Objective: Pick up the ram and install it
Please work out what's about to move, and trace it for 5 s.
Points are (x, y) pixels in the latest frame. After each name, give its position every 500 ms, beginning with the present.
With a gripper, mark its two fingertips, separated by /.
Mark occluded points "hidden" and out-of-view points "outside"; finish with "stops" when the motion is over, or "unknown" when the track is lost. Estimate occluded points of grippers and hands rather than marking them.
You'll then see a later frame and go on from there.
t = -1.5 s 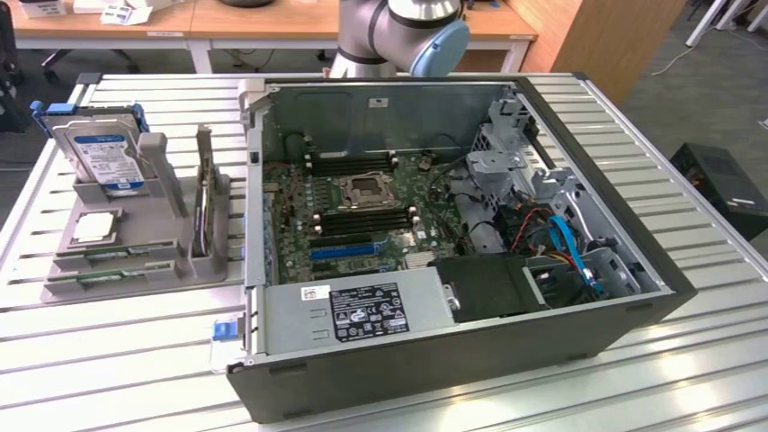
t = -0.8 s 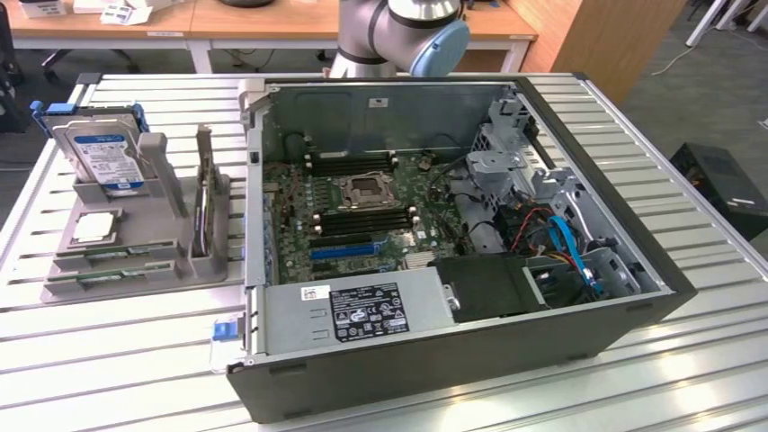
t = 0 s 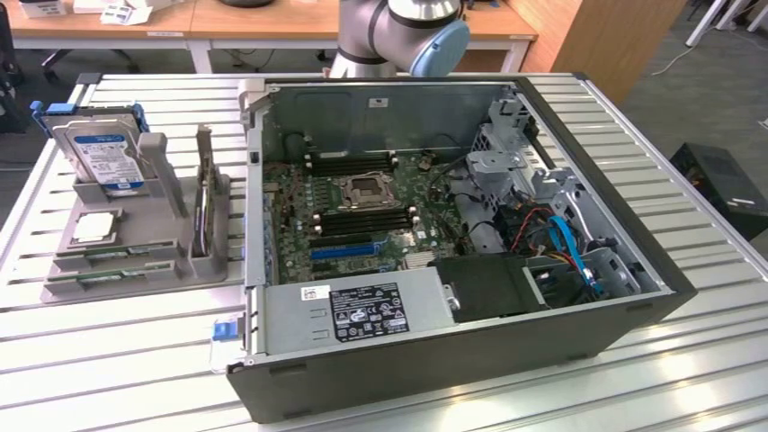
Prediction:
black robot gripper: (23, 130)/(30, 118) (23, 130)/(30, 118) (23, 130)/(30, 118) (23, 130)/(30, 118) (23, 130)/(30, 118) (21, 131)/(29, 118) (20, 135)/(27, 121) (19, 137)/(26, 123) (19, 138)/(26, 123) (20, 139)/(28, 125) (27, 148)/(35, 131)

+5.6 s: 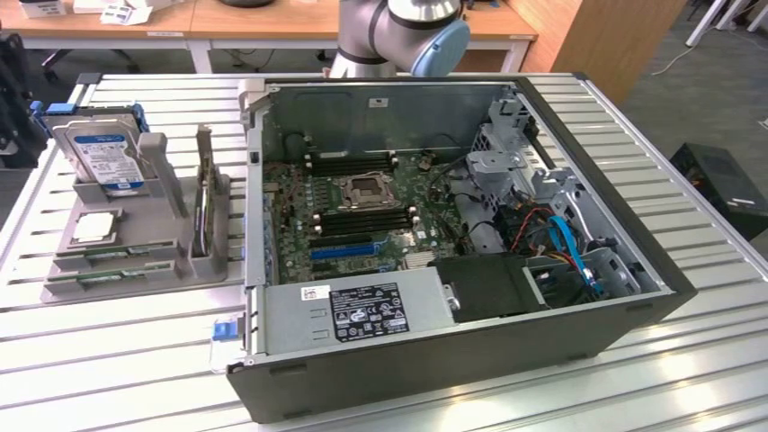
black robot gripper: (35, 164)/(44, 146) (42, 175)/(51, 156) (49, 184)/(57, 165) (53, 190)/(61, 171) (57, 196)/(64, 177) (61, 202)/(68, 183) (65, 208)/(72, 189) (69, 213)/(76, 194) (73, 219)/(79, 199) (77, 224)/(83, 205) (79, 228)/(85, 210)

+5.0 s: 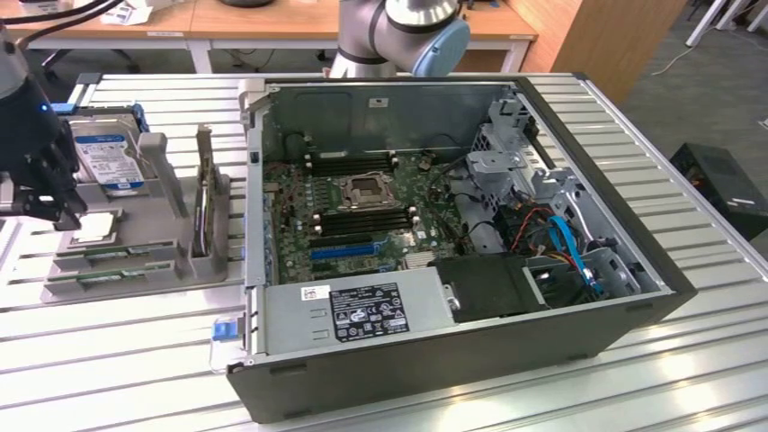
black robot gripper: (79, 228)/(85, 210) (82, 232)/(88, 213) (85, 236)/(91, 217) (88, 240)/(94, 222) (90, 243)/(95, 225) (92, 245)/(97, 227) (92, 246)/(97, 228) (92, 248)/(97, 230) (90, 252)/(96, 233) (89, 259)/(95, 239) (88, 265)/(93, 244)

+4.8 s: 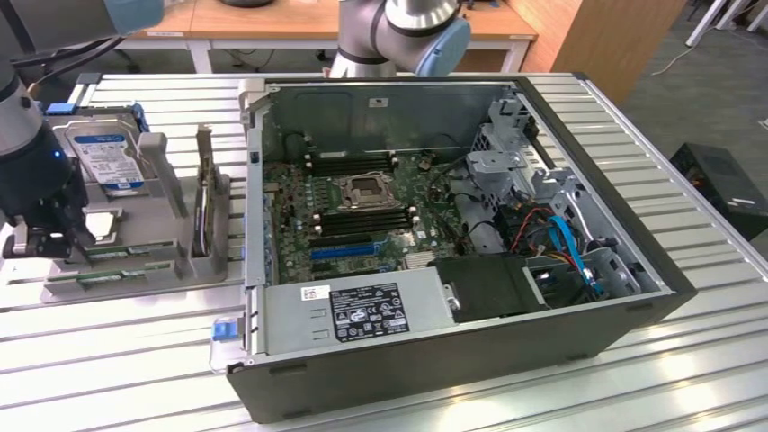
black robot gripper: (89, 263)/(94, 242) (87, 268)/(92, 248) (86, 270)/(91, 250) (86, 270)/(91, 250) (91, 269)/(96, 250) (98, 269)/(102, 249) (106, 267)/(111, 248) (114, 266)/(119, 247) (117, 266)/(122, 247) (121, 265)/(126, 247) (124, 265)/(129, 246)

